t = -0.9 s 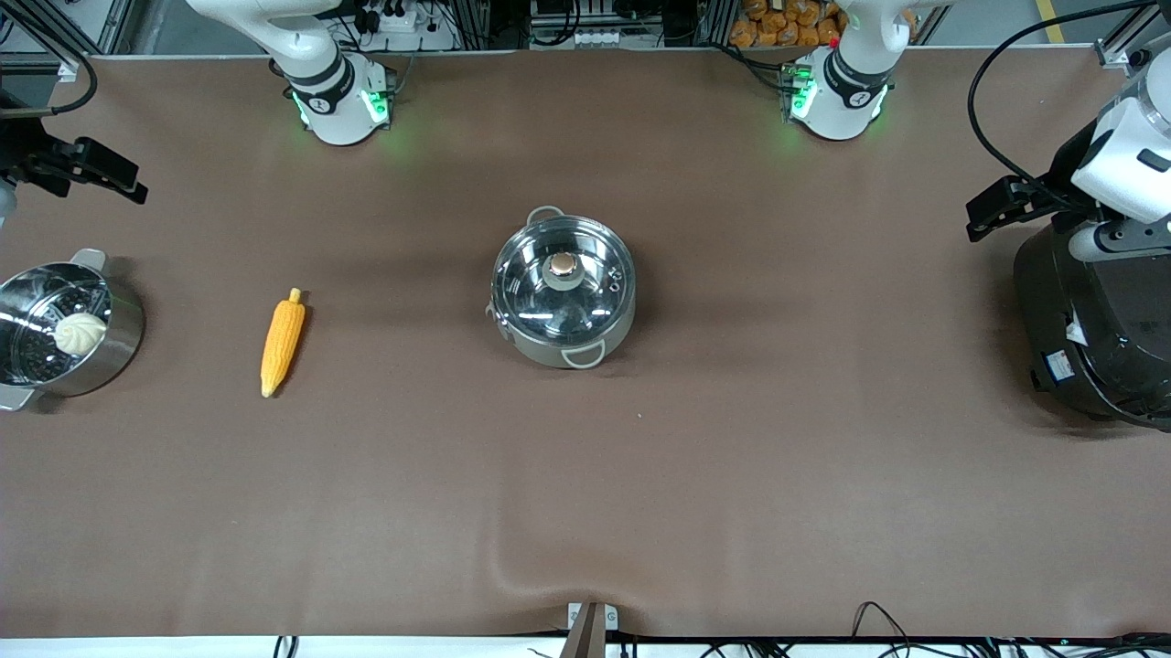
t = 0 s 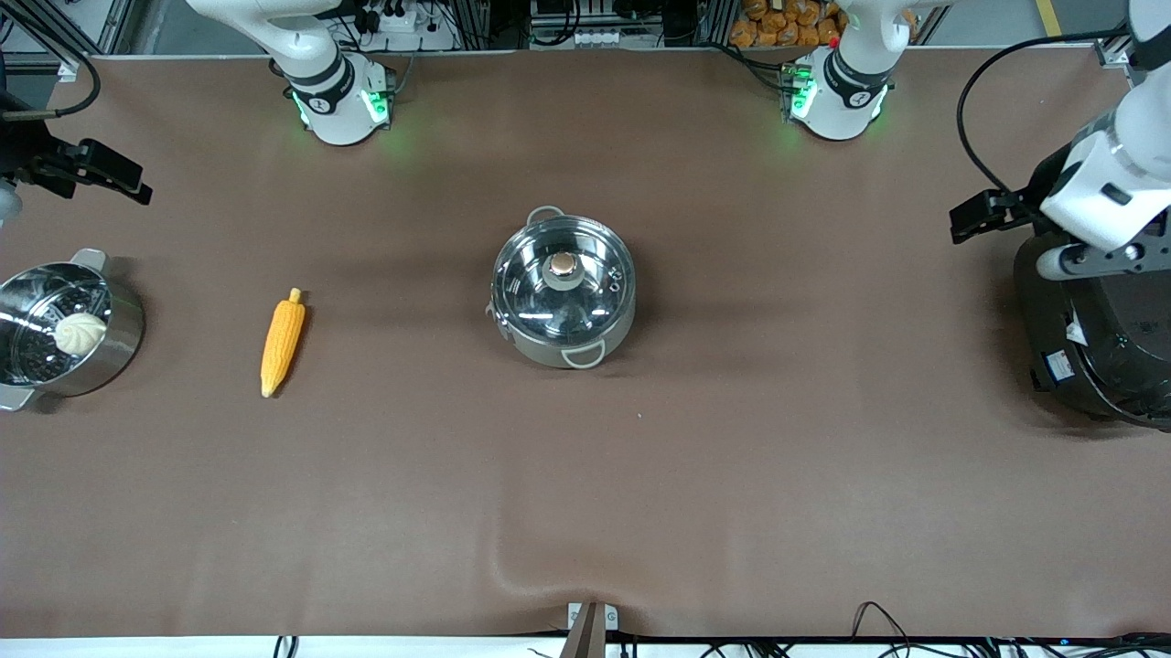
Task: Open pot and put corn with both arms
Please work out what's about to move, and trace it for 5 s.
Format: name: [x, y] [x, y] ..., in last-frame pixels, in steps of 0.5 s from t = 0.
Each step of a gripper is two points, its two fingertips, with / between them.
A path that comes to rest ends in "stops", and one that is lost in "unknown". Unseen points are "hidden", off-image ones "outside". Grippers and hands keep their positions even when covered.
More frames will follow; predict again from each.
glass pot lid with knob: [564, 278] [564, 278] [564, 278] [564, 278] [564, 278] [564, 278] [564, 278] [564, 278] [565, 278] [678, 290] [785, 302]
robot's left gripper: [956, 238]/[1030, 230] [832, 242]/[902, 235] [639, 265]/[697, 248] [549, 274]/[601, 254] [543, 275]/[585, 260] [537, 267]/[576, 254] [544, 275]/[582, 262] [547, 275]/[577, 266] [548, 275]/[574, 266] [610, 262]/[640, 250] [836, 312]/[868, 302]
robot's right gripper: [77, 193]/[147, 199] [118, 243]/[182, 249] [169, 297]/[227, 303] [230, 338]/[280, 342] [252, 348]/[300, 350] [239, 349]/[286, 350] [245, 349]/[291, 352] [261, 348]/[302, 351] [280, 348]/[301, 350] [275, 348]/[293, 349] [244, 348]/[266, 348]

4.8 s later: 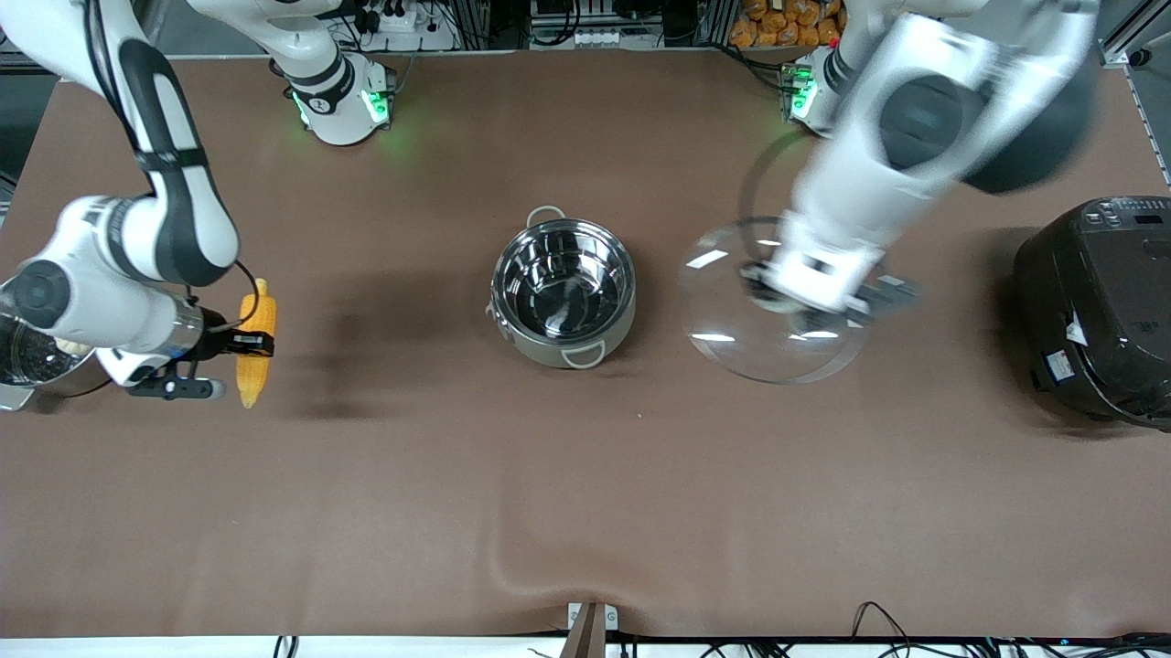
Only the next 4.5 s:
yellow corn cob: [254, 342] [327, 313] [400, 284] [475, 261] [547, 273] [566, 290] stops
glass pot lid with knob: [774, 300] [804, 306] [834, 313] [859, 319] stops
robot's left gripper: [760, 293]/[793, 282] [859, 329]/[888, 321] [843, 320]/[867, 312] [855, 315]/[878, 308] [851, 333]/[886, 322] [915, 343]/[968, 325] [985, 297]/[1053, 280] [983, 272]/[1055, 258] [979, 260]/[1054, 247] [978, 260]/[1052, 247]
robot's right gripper: [250, 350]/[270, 351] [287, 325]/[310, 327] [381, 284]/[405, 288] [467, 266]/[490, 270] [542, 274]/[563, 279] [557, 284]/[577, 288] [547, 281]/[591, 291] [524, 281]/[577, 295] [305, 251]/[370, 263] [86, 244]/[157, 246]

